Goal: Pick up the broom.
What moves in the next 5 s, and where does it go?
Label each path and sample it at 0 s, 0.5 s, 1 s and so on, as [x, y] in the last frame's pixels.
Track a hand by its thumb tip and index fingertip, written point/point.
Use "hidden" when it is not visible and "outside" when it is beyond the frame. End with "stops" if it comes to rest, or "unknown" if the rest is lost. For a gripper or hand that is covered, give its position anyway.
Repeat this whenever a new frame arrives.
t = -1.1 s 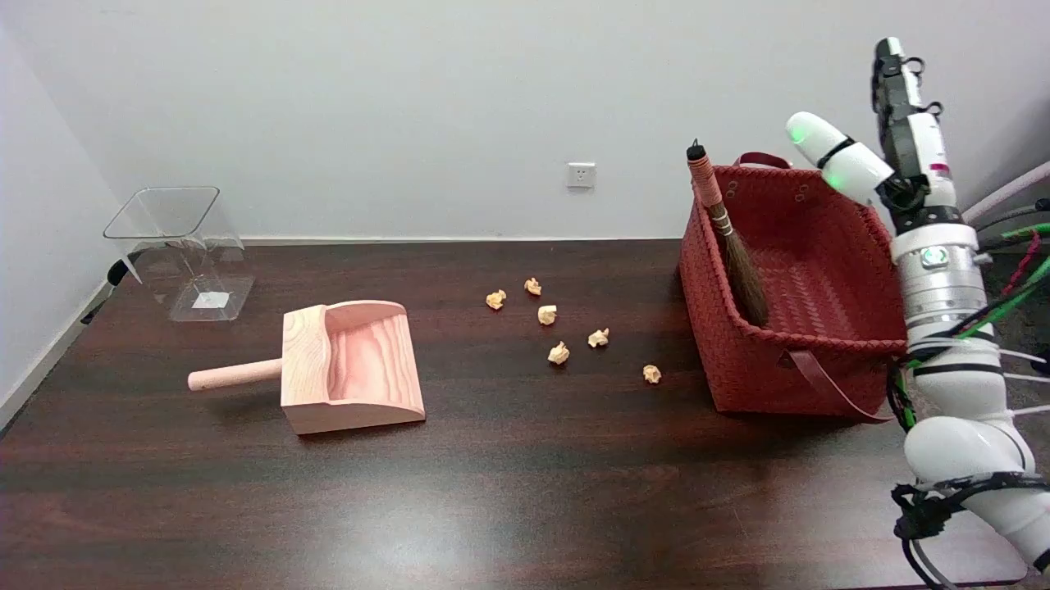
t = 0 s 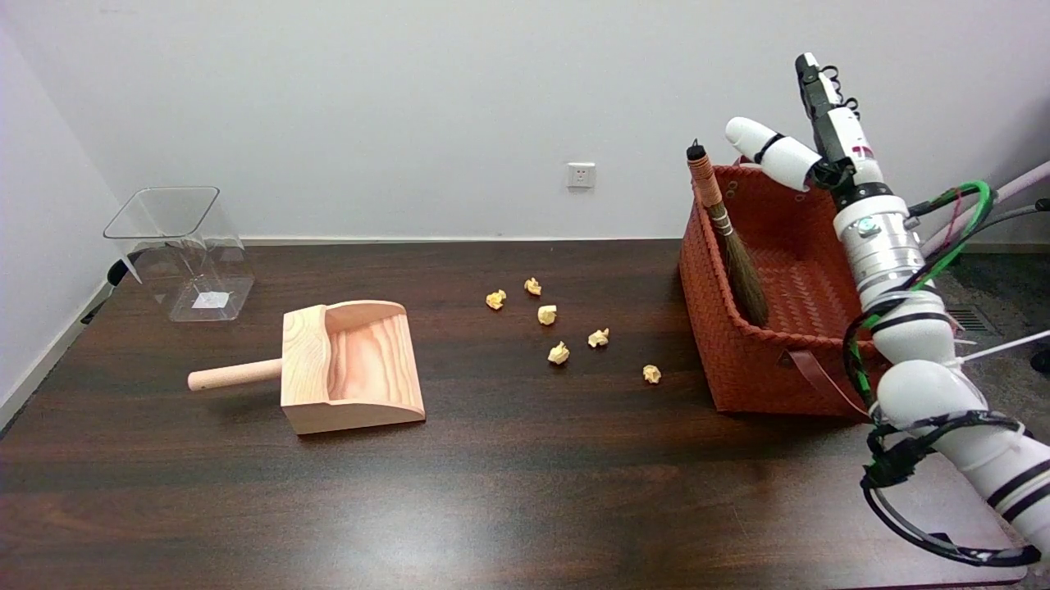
small straw broom with wrapped handle: [732, 243] [732, 243] [732, 243] [732, 243] [732, 243] [732, 241] [737, 240] [754, 235] [781, 221] [808, 207] [818, 192]
white five-fingered robot hand: [733, 126]/[806, 56] [709, 139]/[776, 73] [684, 152]/[746, 90] [660, 166]/[717, 107] [653, 170]/[710, 115] [652, 173]/[708, 120] [664, 171]/[701, 135] [687, 159]/[699, 148] [710, 133]/[726, 128] [734, 107]/[754, 109] [741, 77]/[765, 81]

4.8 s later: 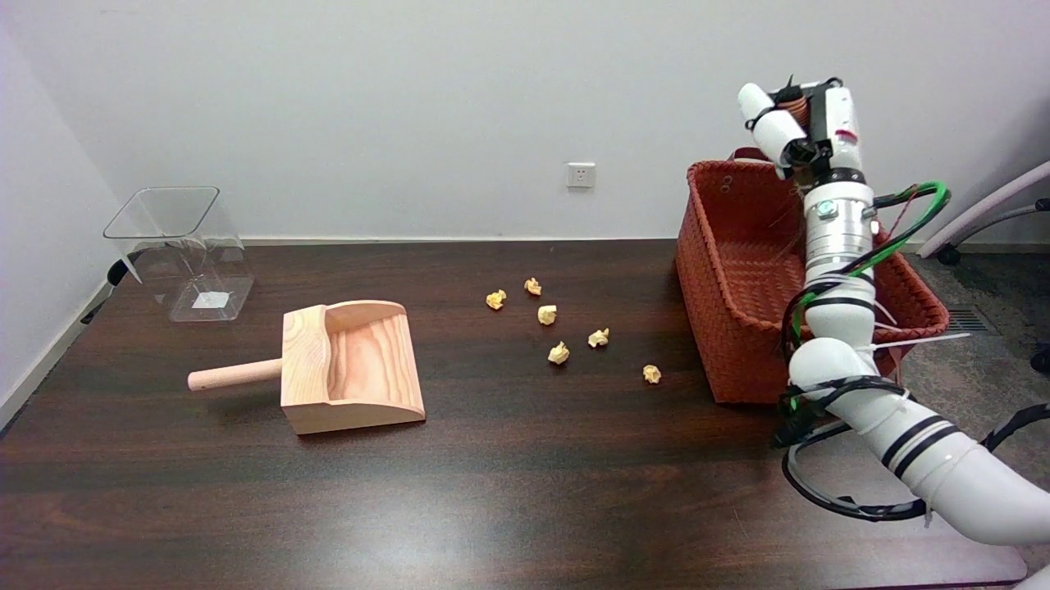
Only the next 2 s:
small straw broom with wrapped handle: [824, 198] [809, 183] [794, 168] [748, 160] [692, 170]
white five-fingered robot hand: [748, 92]/[771, 97] [730, 54]/[756, 57] [713, 15]/[741, 17] [666, 0]/[696, 1] [608, 11]/[639, 17]

